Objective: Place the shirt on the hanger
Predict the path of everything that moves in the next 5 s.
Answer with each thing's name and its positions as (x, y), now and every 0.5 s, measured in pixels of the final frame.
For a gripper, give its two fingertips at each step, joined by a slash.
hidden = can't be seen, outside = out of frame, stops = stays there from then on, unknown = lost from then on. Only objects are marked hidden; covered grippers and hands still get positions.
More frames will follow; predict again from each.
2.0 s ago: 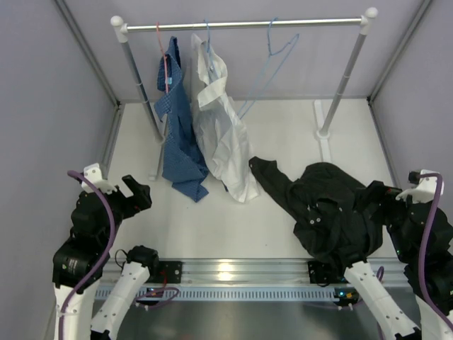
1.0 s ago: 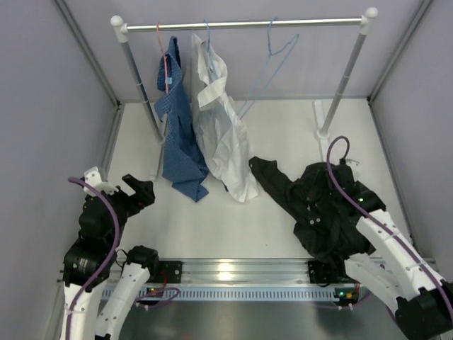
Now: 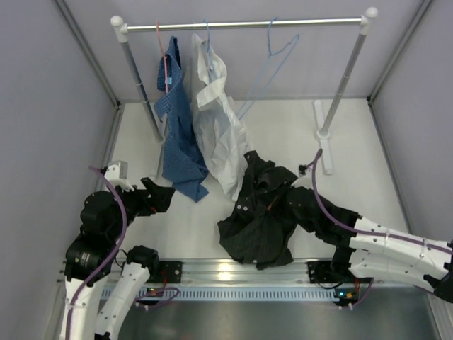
black pinstriped shirt: (263, 214) (274, 216) (282, 218) (280, 217) (282, 208) (285, 199) (285, 200) (285, 202) (278, 205) (272, 221) (272, 221)
robot's left gripper: (150, 189)/(173, 187) (150, 188)/(174, 185) (151, 188)/(174, 186) (151, 189)/(175, 187) (174, 174)/(193, 172) (246, 191)/(267, 202) (257, 180)/(274, 188) (274, 189)/(275, 190) (240, 179)/(241, 179) (253, 211)/(254, 211) (257, 212)/(257, 213)
robot's right gripper: (260, 196)/(260, 196) (302, 193)/(321, 203) (268, 184)/(289, 177) (266, 181)/(266, 181) (284, 145)/(284, 145) (287, 162)/(287, 162) (289, 171)/(289, 171) (287, 174)/(287, 174) (288, 175)/(301, 171) (283, 198)/(294, 177) (268, 214)/(278, 194)

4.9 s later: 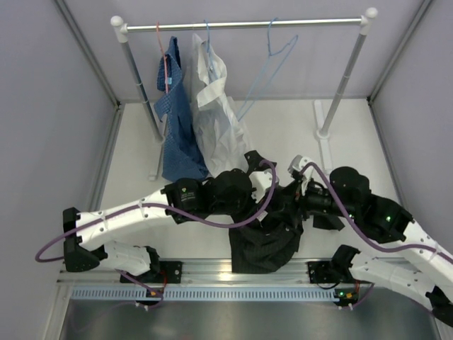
black pinstriped shirt: (272, 221) (272, 218) (270, 215) (272, 214) (272, 214) (268, 202) (260, 170) (266, 216) stops
robot's left gripper: (257, 213)/(257, 213) (257, 211)/(257, 212) (224, 187)/(247, 202) (234, 217)/(258, 219) (246, 217)/(254, 215) (241, 179)/(241, 179) (246, 119)/(246, 119) (269, 214)/(269, 214) (285, 204)/(285, 204) (280, 202)/(280, 202) (276, 198)/(288, 207)
robot's right gripper: (270, 213)/(280, 194) (269, 184)/(272, 180) (283, 170)/(283, 170) (284, 163)/(284, 163) (282, 164)/(282, 164) (284, 156)/(284, 156) (321, 128)/(321, 128) (320, 189)/(331, 189) (289, 201)/(307, 189) (284, 208)/(291, 200) (298, 191)/(298, 191)

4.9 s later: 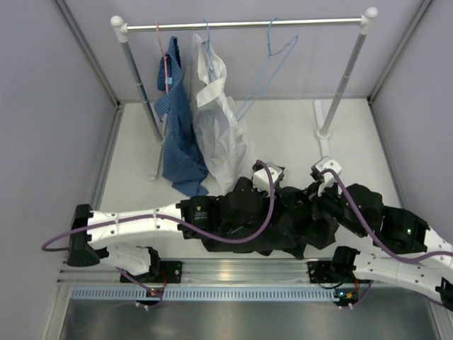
light blue wire hanger: (270, 68) (270, 68) (270, 68) (270, 68) (270, 68) (271, 69) (276, 72) (282, 72) (281, 72) (289, 62) (306, 75)
robot's left gripper: (276, 199)/(287, 207) (280, 204)/(290, 210) (281, 201)/(282, 202) (272, 209)/(272, 209) (247, 218)/(247, 218) (240, 223)/(240, 223) (243, 227)/(243, 227) (245, 228)/(245, 228) (245, 228)/(245, 228) (245, 228)/(245, 228) (246, 209)/(246, 209)
robot's right gripper: (297, 193)/(297, 193) (299, 183)/(299, 183) (300, 184)/(300, 184) (288, 185)/(309, 175) (273, 133)/(301, 130) (244, 91)/(271, 92) (267, 100)/(282, 99) (286, 105)/(286, 104) (287, 102)/(287, 102) (297, 87)/(297, 87) (315, 96)/(315, 96)

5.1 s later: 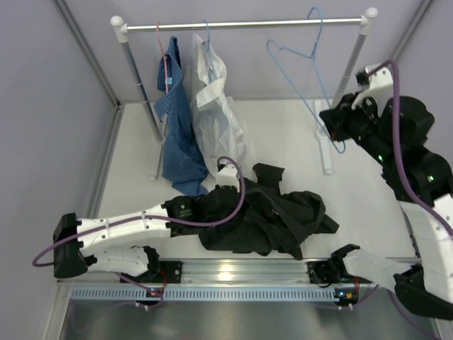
black pinstriped shirt: (265, 216) (261, 215) (259, 214) (258, 213) (259, 212) (260, 212) (255, 215) (248, 215) (245, 212) stops
light blue wire hanger: (310, 81) (313, 151) (314, 195) (313, 193) (307, 189) (295, 196) (281, 203) (269, 194) (264, 188) (266, 189) (269, 194)
robot's left gripper: (248, 203)/(248, 203) (252, 190)/(252, 190) (252, 183)/(252, 183) (256, 184)/(256, 184) (267, 182)/(267, 182) (292, 202)/(292, 202) (273, 201)/(273, 201) (257, 203)/(257, 203) (263, 199)/(263, 199) (246, 164)/(270, 191) (229, 141)/(246, 175)
robot's right gripper: (321, 113)/(321, 113) (342, 208)/(342, 208) (336, 226)/(336, 226) (335, 219)/(335, 219) (328, 218)/(328, 218) (319, 218)/(319, 218) (300, 224)/(300, 224) (287, 215)/(287, 215) (279, 204)/(279, 204) (281, 204)/(281, 204) (283, 212)/(283, 212)

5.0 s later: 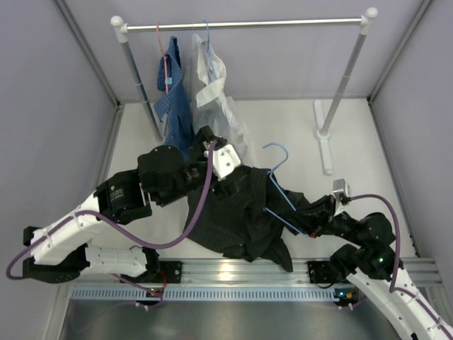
black pinstriped shirt: (242, 211) (247, 220) (246, 220) (247, 223) (240, 218) (239, 215) (239, 213) (240, 216) (247, 216) (255, 214) (260, 213)
light blue wire hanger: (269, 193) (273, 207) (273, 214) (270, 219) (252, 187) (240, 164) (243, 160) (237, 170) (239, 178) (247, 177) (256, 180)
robot's left gripper: (229, 142)/(247, 175) (264, 176)/(264, 203) (261, 193)/(258, 210) (257, 213)/(257, 213) (242, 187)/(242, 188) (231, 171)/(231, 171) (234, 168)/(234, 169) (225, 178)/(225, 179) (220, 186)/(221, 187) (226, 186)/(227, 187) (237, 193)/(238, 194)
robot's right gripper: (282, 211)/(282, 211) (290, 224)/(290, 224) (291, 230)/(291, 230) (291, 233)/(291, 233) (295, 219)/(307, 196) (271, 211)/(277, 205) (260, 206)/(261, 205) (275, 194)/(275, 194) (288, 179)/(288, 179) (300, 170)/(300, 170) (311, 165)/(311, 165)

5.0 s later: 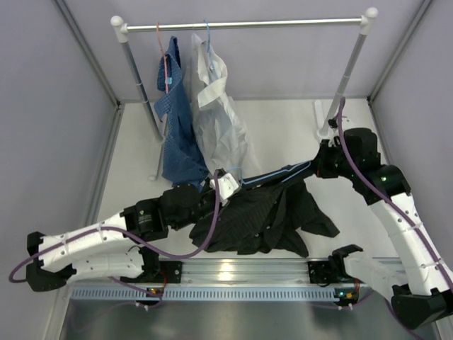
black pinstriped shirt: (260, 213) (262, 210) (259, 201) (260, 210) (264, 222) (270, 229) (273, 226) (288, 223) (290, 220) (288, 213) (285, 212)
light blue wire hanger: (256, 180) (256, 181) (245, 159) (258, 178) (266, 202) (272, 218) (284, 212) (324, 202) (328, 198) (330, 188) (324, 191)
robot's left gripper: (237, 193)/(238, 194) (241, 199)/(241, 199) (234, 161)/(235, 161) (252, 180)/(252, 181) (263, 207)/(263, 208) (263, 217)/(263, 218) (252, 183)/(258, 212) (210, 189)/(224, 211) (226, 194)/(226, 194) (199, 182)/(199, 182) (203, 171)/(219, 181)
robot's right gripper: (311, 165)/(311, 165) (299, 162)/(299, 162) (281, 188)/(281, 188) (303, 208)/(311, 194) (285, 208)/(290, 189) (264, 198)/(264, 190) (272, 191)/(272, 191) (316, 178)/(316, 178) (319, 173)/(319, 173) (332, 163)/(332, 163) (318, 167)/(318, 167)

